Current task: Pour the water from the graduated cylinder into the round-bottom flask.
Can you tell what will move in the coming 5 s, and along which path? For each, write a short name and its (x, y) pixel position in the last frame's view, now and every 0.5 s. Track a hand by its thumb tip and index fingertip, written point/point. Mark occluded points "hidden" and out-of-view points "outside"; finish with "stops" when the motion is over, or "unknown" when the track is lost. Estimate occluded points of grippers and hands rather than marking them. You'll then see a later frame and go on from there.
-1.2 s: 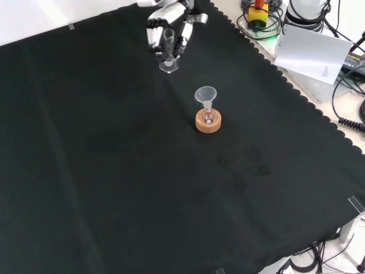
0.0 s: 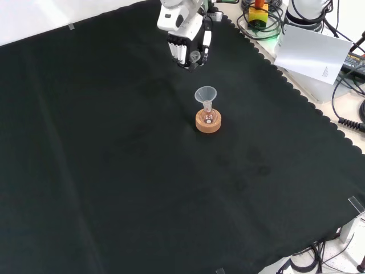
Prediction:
clear graduated cylinder: (192, 58) (197, 60) (199, 62) (199, 63) (201, 65) stops
white five-fingered robot hand: (203, 60)/(188, 64) (208, 61)/(192, 68) (210, 61)/(194, 70) (211, 62)/(195, 71) (211, 63)/(196, 73) (211, 65)/(197, 74) (211, 65)/(197, 75) (210, 65)/(197, 75) (210, 64)/(196, 74) (211, 62)/(197, 72) (211, 61)/(198, 71)

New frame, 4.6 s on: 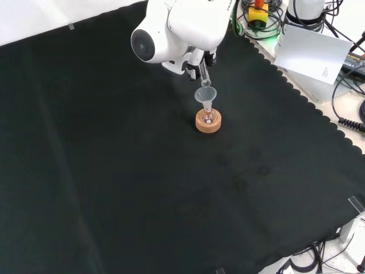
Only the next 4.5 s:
clear graduated cylinder: (202, 66) (203, 65) (203, 64) (203, 64) (203, 63) (203, 63) (203, 64) (204, 64) (201, 62) (197, 57)
white five-fingered robot hand: (211, 62)/(197, 72) (211, 61)/(198, 71) (211, 60)/(198, 70) (211, 59)/(198, 69) (211, 58)/(198, 68) (211, 58)/(198, 68) (211, 58)/(198, 69) (213, 59)/(199, 69) (211, 57)/(196, 68) (208, 55)/(192, 64)

